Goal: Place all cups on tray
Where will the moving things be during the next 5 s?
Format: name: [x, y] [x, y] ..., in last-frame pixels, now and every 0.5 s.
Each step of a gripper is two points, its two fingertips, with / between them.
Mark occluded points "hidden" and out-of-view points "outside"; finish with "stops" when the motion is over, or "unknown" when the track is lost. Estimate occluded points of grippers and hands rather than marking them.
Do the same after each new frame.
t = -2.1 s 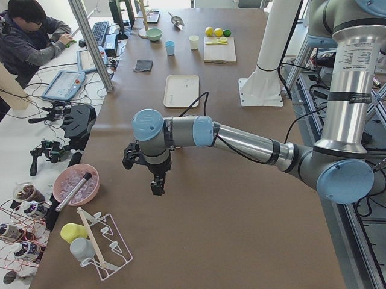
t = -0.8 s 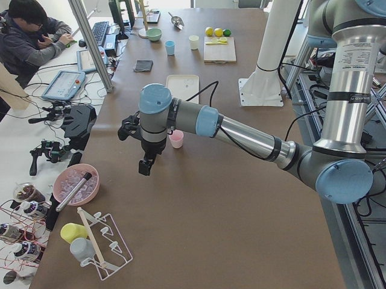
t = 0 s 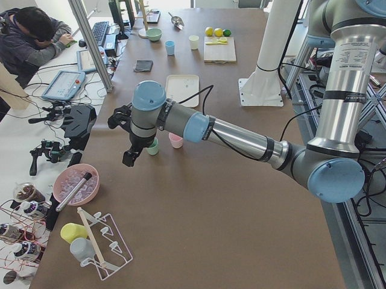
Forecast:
green cup: [151, 146] [151, 146] [151, 146] [151, 146] [151, 146] [152, 140] [154, 120] [156, 99] [166, 91] [171, 93] [171, 95]
robot's left gripper: [131, 164]/[146, 147] [126, 154]/[140, 139] [129, 147]/[140, 132] [137, 150]/[145, 137] [143, 151]/[148, 143] [147, 151]/[149, 148] [144, 132]/[144, 132] [151, 102]/[151, 102] [166, 92]/[166, 91] [171, 96]/[171, 95] [168, 93]/[169, 90]
robot's right gripper: outside [180, 5]/outside [175, 16]/[175, 11] [173, 25]/[174, 20] [173, 28]/[175, 22] [174, 29]/[175, 24] [173, 31]/[174, 25] [169, 35]/[170, 30] [166, 39]/[168, 34] [167, 41]/[168, 36] [169, 44]/[170, 38]

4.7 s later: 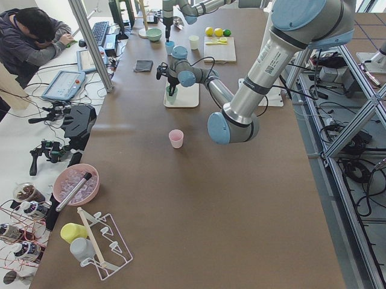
pink cup: [176, 138] [176, 138] [176, 138] [176, 138] [176, 138] [176, 138] [176, 138] [176, 138] [176, 137] [177, 128] [178, 119]
blue cup: [170, 48] hidden hidden [170, 48] [171, 54] [172, 60] [174, 68] [175, 75] [176, 77] hidden hidden
robot's left gripper: [171, 96]/[171, 95] [163, 90]/[165, 81] [154, 88]/[158, 76] [150, 100]/[156, 87] [154, 122]/[161, 109] [156, 133]/[162, 120] [159, 137]/[165, 124] [164, 144]/[170, 131] [168, 148]/[172, 138] [174, 146]/[175, 144] [176, 129]/[177, 128]
robot's right gripper: [168, 43]/[169, 37] [171, 45]/[172, 39] [171, 44]/[171, 43] [169, 44]/[169, 44] [170, 48]/[170, 48] [175, 60]/[175, 60] [177, 72]/[177, 72] [175, 73]/[178, 69] [172, 57]/[177, 51] [173, 41]/[176, 35] [178, 38]/[180, 31]

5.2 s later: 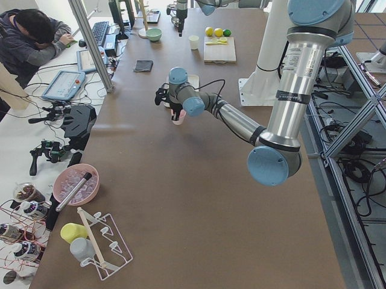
pink cup: [179, 116] [184, 102] [187, 93] [186, 94] [186, 95] [186, 95] [186, 95] [186, 95] [186, 95] [186, 95] hidden
cream cup: [194, 42] [194, 42] [194, 42] [194, 42] hidden hidden hidden hidden hidden hidden [190, 76]
robot's left gripper: [177, 120]/[177, 119] [186, 101]/[186, 101] [186, 95]/[186, 95] [187, 94]/[188, 89] [184, 90]/[186, 79] [183, 90]/[186, 78] [183, 88]/[185, 77] [177, 95]/[182, 83] [170, 107]/[176, 96] [166, 113]/[173, 101] [159, 125]/[168, 113]
robot's right gripper: [181, 37]/[182, 31] [188, 36]/[188, 30] [190, 32]/[191, 26] [194, 31]/[194, 25] [193, 36]/[193, 31] [194, 41]/[194, 37] [194, 39]/[194, 39] [187, 44]/[187, 43] [189, 58]/[189, 58] [191, 71]/[191, 70] [188, 73]/[190, 68]

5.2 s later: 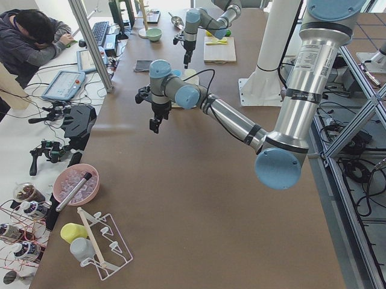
robot's left gripper: [156, 133]/[166, 120] [156, 172]/[167, 155] [162, 211]/[173, 191] [171, 221]/[179, 199] [169, 217]/[177, 194] [169, 213]/[176, 191] [175, 217]/[182, 194] [179, 217]/[186, 195] stops
robot's right gripper: [185, 70]/[188, 64] [175, 51]/[178, 45] [172, 25]/[172, 19] [187, 11]/[186, 5] [196, 11]/[196, 5] stops

